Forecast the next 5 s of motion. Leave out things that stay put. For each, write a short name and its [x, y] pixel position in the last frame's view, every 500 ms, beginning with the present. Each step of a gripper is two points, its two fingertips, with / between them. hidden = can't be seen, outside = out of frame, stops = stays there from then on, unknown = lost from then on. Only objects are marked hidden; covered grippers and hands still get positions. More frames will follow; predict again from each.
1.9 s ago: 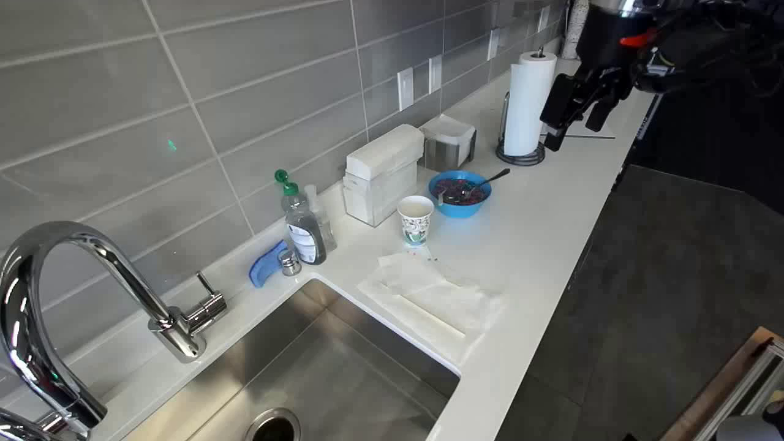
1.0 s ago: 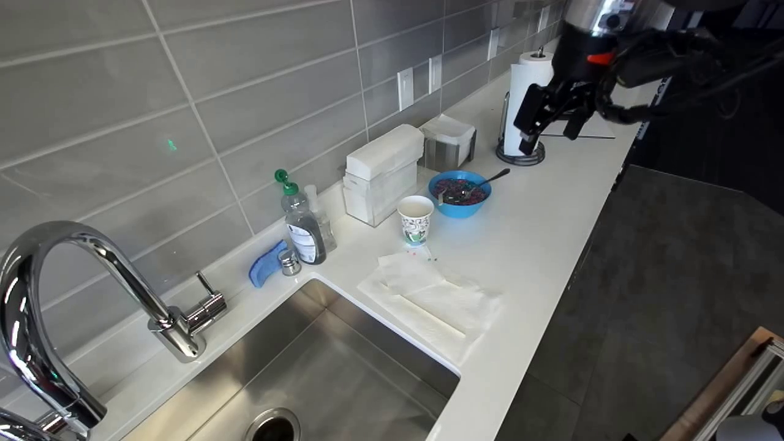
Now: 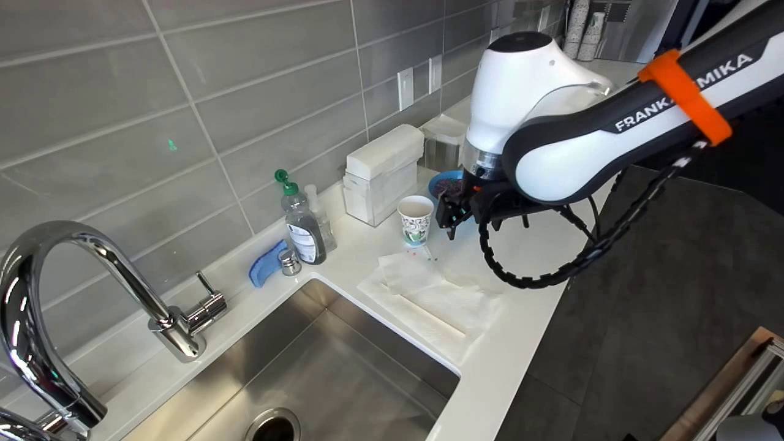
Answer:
gripper: [493, 226]/[453, 235] [485, 239]/[445, 247] [477, 248]/[439, 256] [459, 255]/[433, 259] [444, 258]/[427, 261] [432, 258]/[422, 260] stops

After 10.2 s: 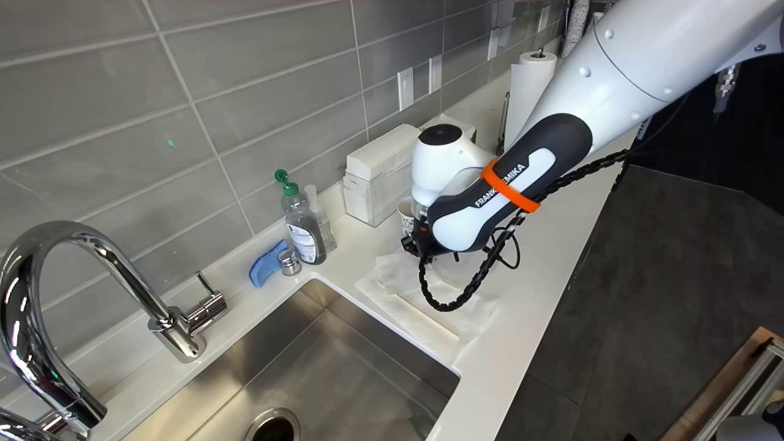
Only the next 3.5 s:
gripper: [428, 259]/[426, 260] [425, 255]/[423, 255] [428, 254]/[426, 255] [420, 231]/[417, 231] [416, 211]/[413, 211] [415, 206]/[413, 206] [421, 202]/[405, 203] [422, 204]/[385, 210]

